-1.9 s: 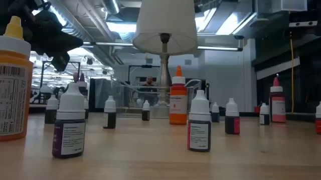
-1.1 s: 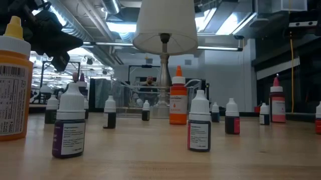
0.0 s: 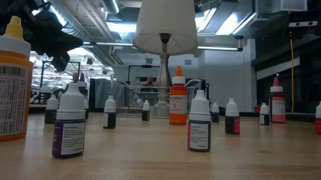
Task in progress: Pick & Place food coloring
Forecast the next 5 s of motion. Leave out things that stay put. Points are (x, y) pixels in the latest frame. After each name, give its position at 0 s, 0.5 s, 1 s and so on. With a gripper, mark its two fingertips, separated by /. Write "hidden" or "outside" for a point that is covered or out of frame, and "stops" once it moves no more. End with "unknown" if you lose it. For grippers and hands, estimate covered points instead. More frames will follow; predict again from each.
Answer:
robot's left gripper: (83, 44)/(82, 43) (83, 44)/(82, 43) (83, 44)/(82, 43) (84, 45)/(83, 44) (90, 44)/(90, 44) (82, 9)/(82, 9) (93, 20)/(93, 19) (96, 45)/(100, 42) (77, 68)/(78, 66) (79, 89)/(79, 88) (83, 90)/(83, 90)

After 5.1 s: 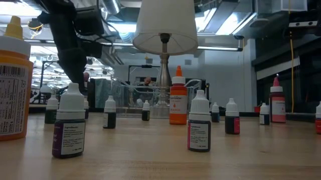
large purple food coloring bottle: (82, 96) (82, 96) (83, 93) (113, 46) (124, 64) (126, 77) (128, 87) (128, 89) (128, 95) stops
robot's left gripper: (83, 92)/(83, 91) (81, 99)/(80, 99) (82, 95)/(82, 95) (112, 48)/(115, 45) (124, 66)/(126, 65) (127, 82)/(127, 83) (128, 85)/(127, 85) (129, 84)/(126, 85) (128, 94)/(124, 95) (128, 92)/(124, 94) (136, 61)/(133, 61)

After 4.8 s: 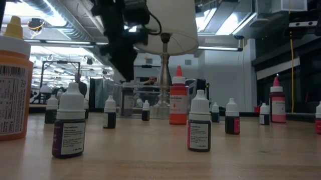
robot's left gripper: (133, 79)/(130, 80) (126, 38)/(124, 35) (80, 27)/(79, 23) (68, 64)/(67, 59) (71, 93)/(70, 90) (83, 104)/(82, 103) (87, 105)/(87, 105) (87, 105)/(87, 105) (86, 106)/(86, 106) (84, 105)/(84, 104) (83, 101)/(81, 102)

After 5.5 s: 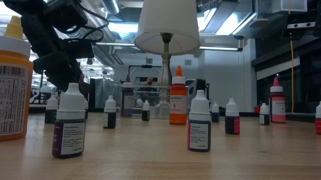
small dark dropper bottle: (84, 109) (84, 109) (84, 109) (91, 100) (120, 57) (148, 48) (160, 55) (158, 51) (154, 53) (153, 68) (155, 79)
table lamp with white shade: (167, 53) (167, 53) (167, 53) (167, 53) (167, 53) (170, 55) (173, 58) (175, 60) stops
robot's left gripper: (84, 101)/(82, 101) (86, 106)/(84, 107) (88, 106)/(86, 106) (89, 104)/(88, 104) (124, 46)/(124, 45) (153, 44)/(153, 44) (163, 52)/(163, 52) (158, 46)/(158, 46) (154, 51)/(153, 51) (156, 65)/(154, 66) (156, 78)/(154, 79)

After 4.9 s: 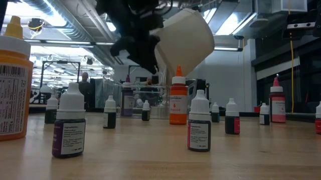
small dark dropper bottle: (155, 76) (153, 90) (153, 99) (152, 105) (152, 107) stops
robot's left gripper: (156, 73)/(155, 74) (156, 86)/(154, 87) (157, 94)/(155, 96) (156, 101)/(153, 102) (155, 102)/(153, 104) (156, 100)/(152, 102) (159, 80)/(155, 82) (149, 55)/(146, 57) (132, 35)/(134, 35) (122, 38)/(130, 34) (130, 73)/(143, 70)

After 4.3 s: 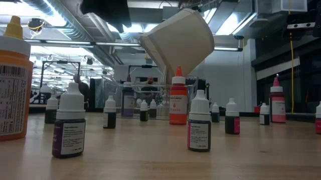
small yellow-labeled dropper bottle: (144, 111) (144, 111) (144, 111) (144, 111) (144, 111) (144, 111) (145, 111) (145, 111) (146, 111) (152, 84) (163, 23)
robot's left gripper: (123, 32)/(129, 29) (122, 60)/(132, 57) (133, 89)/(150, 88) (140, 97)/(158, 97) (138, 105)/(155, 107) (140, 104)/(154, 106) (142, 104)/(152, 105) (144, 105)/(150, 106) (145, 105)/(149, 105) (151, 82)/(154, 82) (162, 9)/(165, 8)

